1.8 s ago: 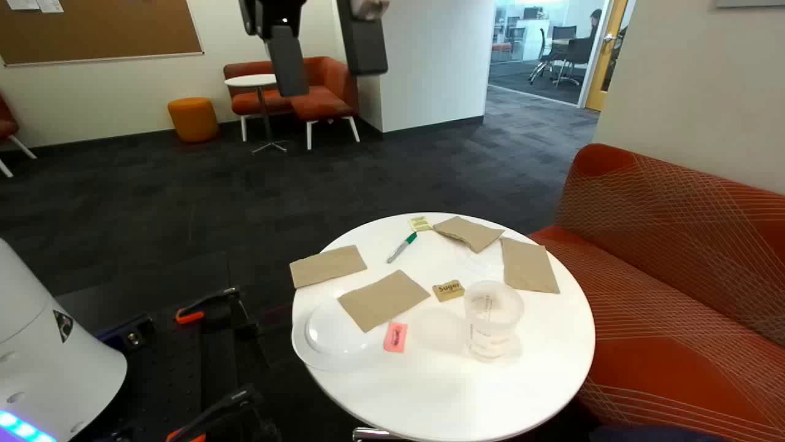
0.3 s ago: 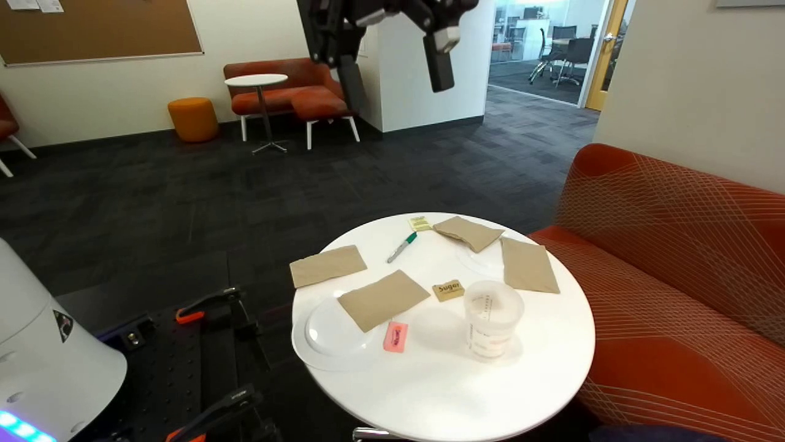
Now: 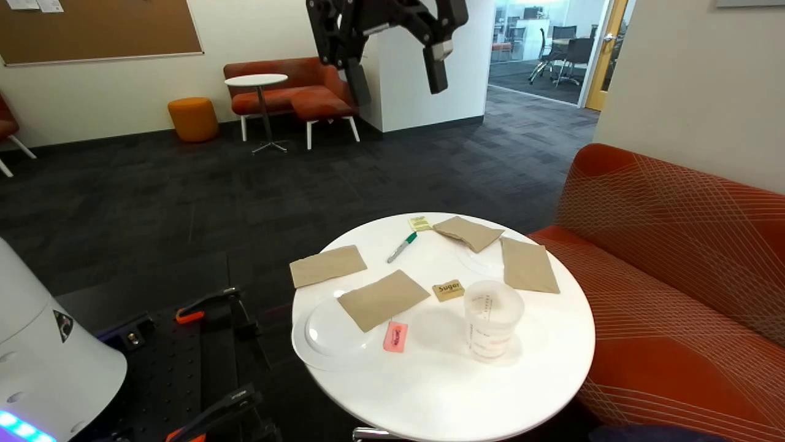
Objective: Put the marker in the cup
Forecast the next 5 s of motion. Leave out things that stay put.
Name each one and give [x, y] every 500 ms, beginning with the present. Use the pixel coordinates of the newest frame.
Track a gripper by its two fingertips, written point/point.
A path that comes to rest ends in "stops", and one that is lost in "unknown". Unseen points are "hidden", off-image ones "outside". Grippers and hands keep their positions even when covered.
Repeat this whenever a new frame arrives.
gripper: [439, 90]/[368, 103] [402, 114]/[346, 119] [404, 145]/[358, 147] [411, 174]/[371, 172] [419, 185]/[382, 182] [420, 196]/[384, 191] [405, 212]/[371, 205] [396, 224]/[363, 216] [403, 229]/[371, 221] [414, 234]/[383, 226] [420, 240]/[389, 231]

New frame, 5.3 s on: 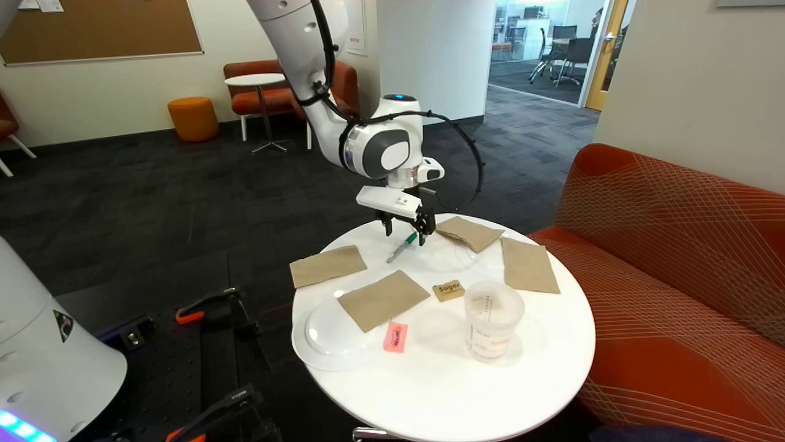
green-capped marker: [402, 247] [403, 246] [403, 245] [413, 225] [428, 194] [436, 176] [440, 168] [445, 167] [462, 162] [479, 157] [489, 152]
gripper: [422, 242]/[391, 234] [414, 247]/[398, 243] [409, 244]/[404, 243] [419, 226]/[414, 225] [435, 191]/[430, 190] [446, 170]/[440, 170] [446, 167]/[439, 166] [451, 166]/[445, 166] [471, 158]/[465, 159] [489, 153]/[483, 154] [497, 149]/[493, 150]

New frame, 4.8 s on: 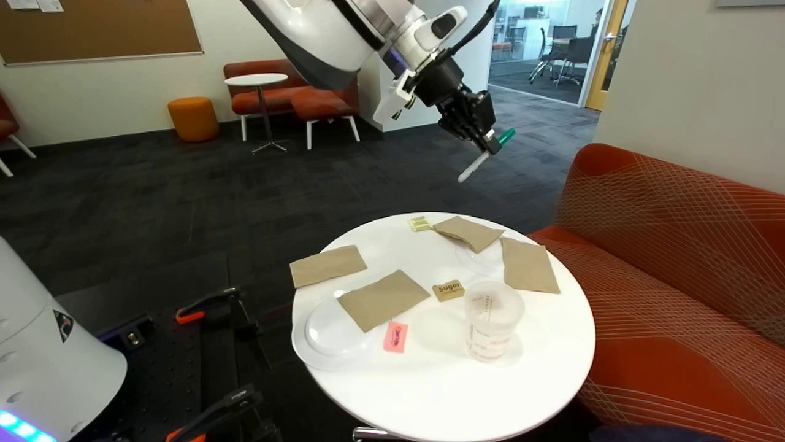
green-capped marker: [487, 155] [492, 148] [500, 141] [514, 140] [516, 145] [517, 159] [518, 165] [511, 178] [503, 194] [505, 213] [506, 232]
gripper: [495, 150]/[490, 152] [499, 143]/[496, 145] [506, 137]/[506, 139] [518, 137]/[520, 138] [518, 142]/[523, 141] [516, 163]/[523, 162] [518, 165]/[524, 164] [509, 178]/[516, 176] [500, 195]/[508, 192] [504, 215]/[511, 212] [505, 235]/[512, 232]

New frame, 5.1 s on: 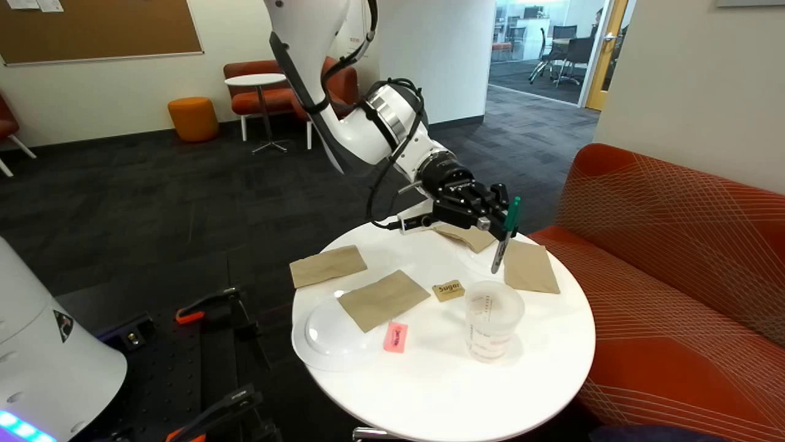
green-capped marker: [507, 235] [503, 253] [502, 270] [500, 282] [498, 296] [492, 315] [489, 323] [485, 330] stops
gripper: [504, 237]/[512, 234] [501, 255]/[509, 252] [501, 270]/[508, 268] [499, 283]/[506, 281] [497, 293]/[503, 291] [487, 298]/[506, 293] [478, 287]/[523, 273] [491, 238]/[544, 221] [479, 182]/[537, 166] [470, 134]/[534, 120] unknown

